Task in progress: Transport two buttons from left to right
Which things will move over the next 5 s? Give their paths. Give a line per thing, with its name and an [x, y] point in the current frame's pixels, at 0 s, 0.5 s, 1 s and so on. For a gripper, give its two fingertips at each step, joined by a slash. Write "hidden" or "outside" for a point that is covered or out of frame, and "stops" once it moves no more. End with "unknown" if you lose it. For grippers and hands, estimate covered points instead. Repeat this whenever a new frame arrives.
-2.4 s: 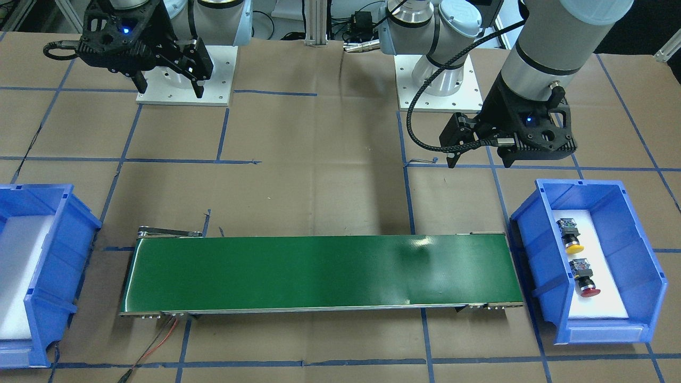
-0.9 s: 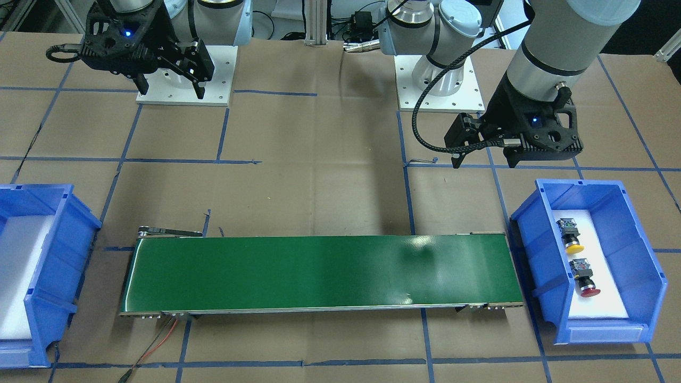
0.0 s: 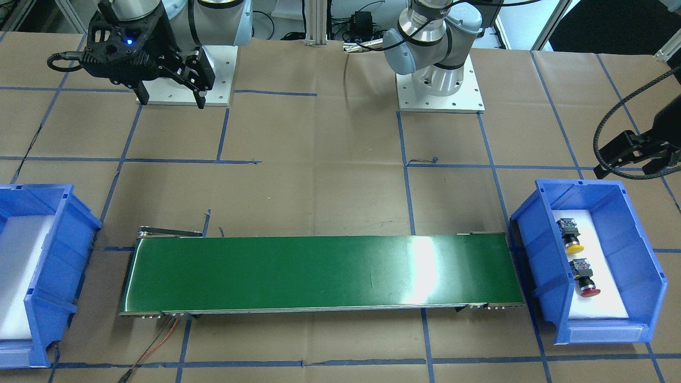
robot's left gripper: [640, 176]/[595, 177] [646, 203]/[605, 202] [629, 231]/[590, 231] [605, 238]/[568, 238] [588, 236]/[553, 236] [584, 234]/[551, 235] [580, 237]/[560, 237] [584, 237]/[569, 237] [627, 226]/[609, 226] [652, 230]/[630, 229] [577, 247]/[555, 246]

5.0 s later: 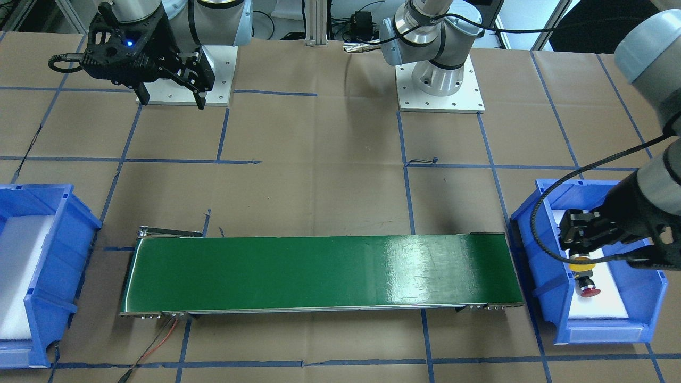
yellow push button: [578, 245] [530, 255] [483, 265] [476, 265] [468, 265] [459, 265] [449, 265] [439, 265] [429, 265] [419, 266] [409, 266]
robot's left gripper: [584, 246]/[561, 245] [519, 262]/[499, 263] [492, 262]/[473, 263] [484, 263]/[466, 264] [507, 261]/[467, 264] [548, 237]/[499, 239] [608, 234]/[558, 232] [649, 235]/[602, 232] [656, 254]/[610, 249] [632, 275]/[589, 270] [617, 286]/[577, 282]

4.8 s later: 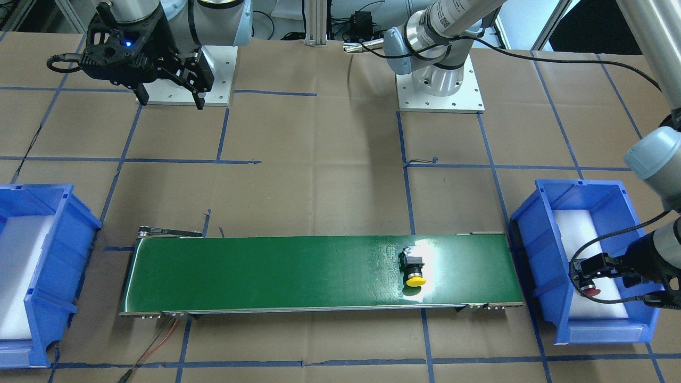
yellow push button: [413, 266] [403, 266] [394, 267] [385, 267] [375, 267] [365, 267] [354, 267] [343, 268] [332, 268] [322, 268] [311, 268]
red push button: [584, 278] [584, 278] [584, 278] [585, 278] [590, 276] [616, 258] [589, 252] [556, 246] [522, 241] [511, 248] [506, 258]
robot's left gripper: [622, 283]/[581, 278] [610, 289]/[572, 285] [605, 290]/[569, 286] [591, 289]/[578, 288] [597, 287]/[584, 286] [621, 272]/[607, 271] [652, 244]/[636, 242] [606, 251]/[590, 250] [535, 250]/[520, 251] [512, 260]/[498, 261] [506, 278]/[493, 278]
robot's right gripper: [199, 107]/[148, 102] [199, 107]/[148, 102] [199, 107]/[148, 102] [200, 107]/[149, 102] [200, 107]/[149, 103] [200, 107]/[149, 103] [201, 107]/[149, 103] [203, 110]/[153, 105] [201, 124]/[151, 120] [208, 174]/[159, 171] [220, 206]/[174, 204]

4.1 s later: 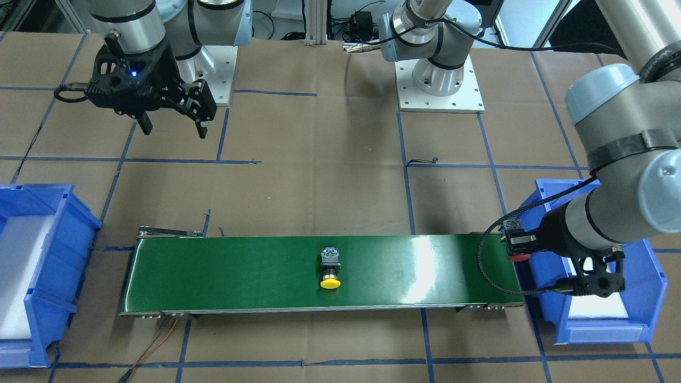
yellow push button: [330, 268] [319, 268] [309, 268] [298, 268] [287, 268] [276, 269] [266, 269] [254, 270] [243, 270] [232, 270] [221, 271]
red push button: [515, 239] [510, 250] [505, 260] [499, 269] [489, 268] [480, 267] [471, 266] [460, 266] [449, 266] [439, 266] [429, 267]
robot's left gripper: [525, 249]/[510, 251] [509, 263]/[495, 264] [506, 280]/[492, 280] [508, 277]/[494, 277] [505, 271]/[486, 272] [538, 268]/[494, 270] [568, 226]/[517, 228] [530, 167]/[475, 170] [492, 147]/[439, 145] [492, 155]/[441, 151] [495, 159]/[444, 156]
robot's right gripper: [201, 134]/[151, 130] [212, 183]/[164, 181] [220, 211]/[175, 209] [217, 221]/[173, 218] [216, 223]/[171, 220] [216, 222]/[172, 219] [219, 228]/[175, 225] [220, 250]/[176, 245] [234, 269]/[191, 264] [248, 270]/[207, 266] [237, 268]/[201, 265]

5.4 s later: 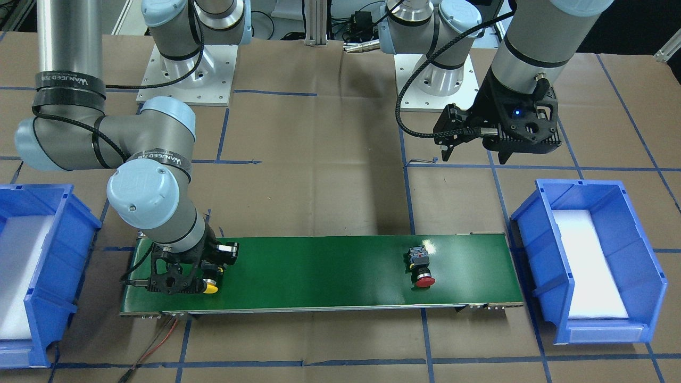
yellow push button: [213, 271] [147, 257] [92, 246] [63, 242] [33, 239] [10, 237] [20, 241] [30, 245] stops
red push button: [421, 267] [410, 267] [399, 267] [388, 267] [378, 268] [367, 268] [356, 268] [345, 268] [334, 269] [324, 269] [313, 269]
robot's right gripper: [222, 263]/[203, 262] [189, 258]/[167, 258] [106, 234]/[81, 233] outside outside [24, 231]/[2, 233] [39, 236]/[19, 238] [43, 236]/[24, 237] [45, 236]/[10, 239] [15, 228]/outside [4, 215]/outside

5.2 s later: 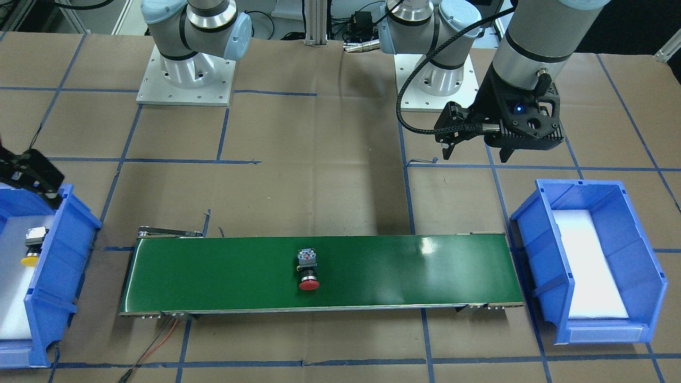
red push button: [308, 269] [298, 270] [288, 270] [278, 270] [268, 271] [258, 271] [247, 271] [232, 269] [211, 265] [190, 260] [177, 257]
robot's right gripper: [49, 206]/outside [162, 199]/[104, 199] [188, 210]/[134, 211] [204, 232]/[155, 233] [230, 249]/[184, 250] [250, 263]/[204, 265] [253, 266]/[209, 267] [252, 268]/[210, 267] [248, 267]/[213, 267] [226, 263]/[207, 262] [155, 241]/[133, 240]

